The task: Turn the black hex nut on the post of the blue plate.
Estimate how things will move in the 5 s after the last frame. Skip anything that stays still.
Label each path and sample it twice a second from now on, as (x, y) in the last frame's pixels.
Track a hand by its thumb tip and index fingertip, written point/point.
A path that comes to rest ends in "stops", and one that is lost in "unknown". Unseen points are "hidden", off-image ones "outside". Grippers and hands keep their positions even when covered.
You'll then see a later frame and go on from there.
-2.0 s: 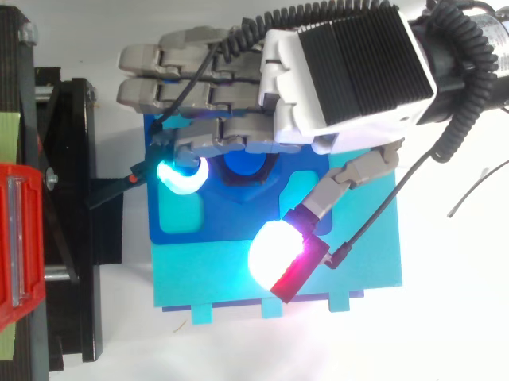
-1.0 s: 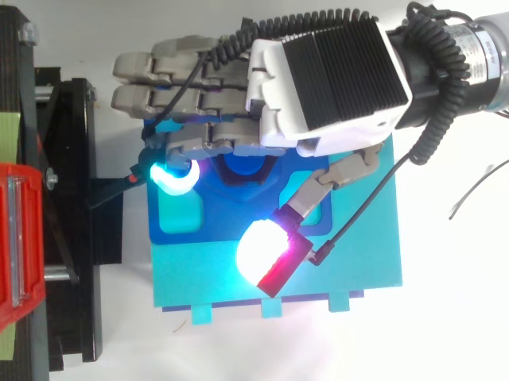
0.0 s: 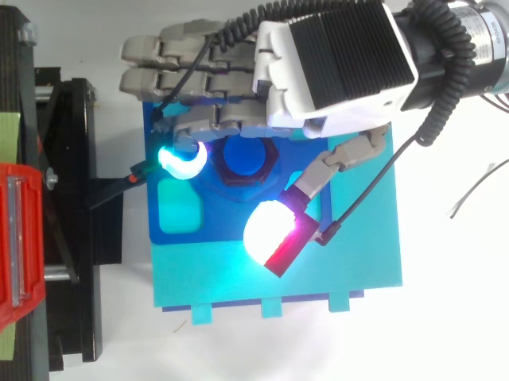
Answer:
five-fingered robot hand: (263, 242)/(184, 165) (267, 235)/(188, 160) (269, 220)/(190, 146) (272, 206)/(195, 135) (275, 200)/(199, 130) (272, 225)/(194, 151) (269, 251)/(190, 173) (267, 268)/(187, 189) (268, 256)/(189, 178) (270, 237)/(192, 163) (274, 219)/(195, 147)

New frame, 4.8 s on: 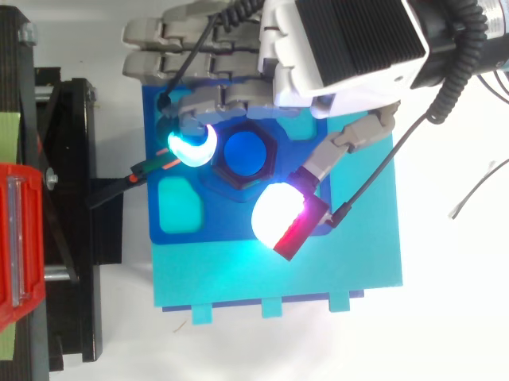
five-fingered robot hand: (272, 225)/(194, 152) (276, 211)/(197, 140) (280, 200)/(200, 131) (279, 200)/(195, 129) (272, 214)/(181, 137) (270, 240)/(181, 162) (267, 267)/(181, 187) (267, 266)/(182, 187) (268, 254)/(184, 177) (268, 240)/(187, 166) (267, 227)/(191, 156)

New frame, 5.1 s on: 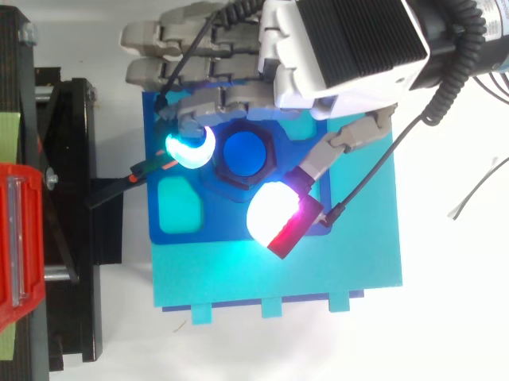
five-fingered robot hand: (267, 224)/(192, 154) (270, 204)/(193, 134) (274, 205)/(192, 132) (273, 219)/(189, 144) (267, 250)/(181, 176) (266, 252)/(181, 179) (268, 237)/(187, 167) (274, 211)/(193, 144) (282, 186)/(200, 122) (283, 184)/(198, 119) (277, 227)/(187, 159)

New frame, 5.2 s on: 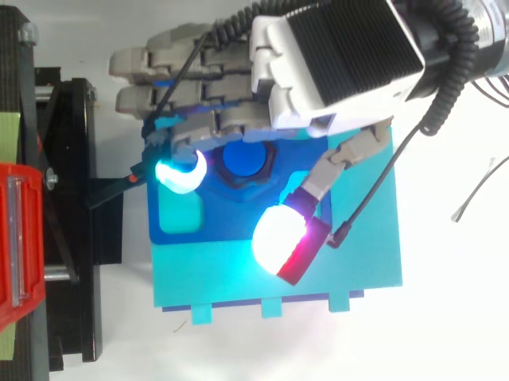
five-fingered robot hand: (274, 248)/(182, 179) (270, 276)/(183, 206) (274, 271)/(191, 202) (275, 250)/(191, 183) (276, 229)/(192, 165) (279, 207)/(195, 149) (281, 199)/(197, 141) (280, 191)/(196, 133) (278, 189)/(190, 130) (274, 220)/(182, 158) (270, 242)/(180, 179)

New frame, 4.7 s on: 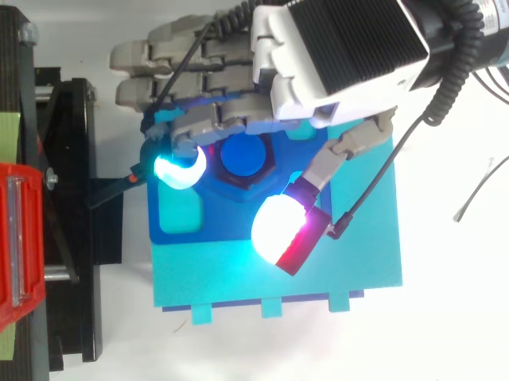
five-fingered robot hand: (273, 238)/(181, 175) (268, 244)/(180, 182) (274, 229)/(190, 170) (275, 220)/(188, 161) (277, 199)/(192, 143) (282, 190)/(196, 133) (285, 179)/(200, 125) (281, 178)/(188, 121) (274, 215)/(181, 154) (268, 252)/(174, 188) (266, 256)/(174, 192)

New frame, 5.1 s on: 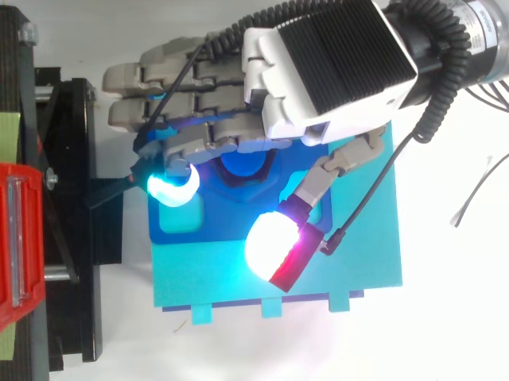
five-fingered robot hand: (266, 255)/(174, 191) (268, 242)/(181, 181) (268, 241)/(181, 179) (269, 232)/(183, 170) (270, 222)/(185, 161) (272, 223)/(187, 162) (273, 223)/(189, 163) (274, 207)/(192, 148) (276, 191)/(196, 133) (276, 178)/(195, 120) (271, 178)/(182, 116)

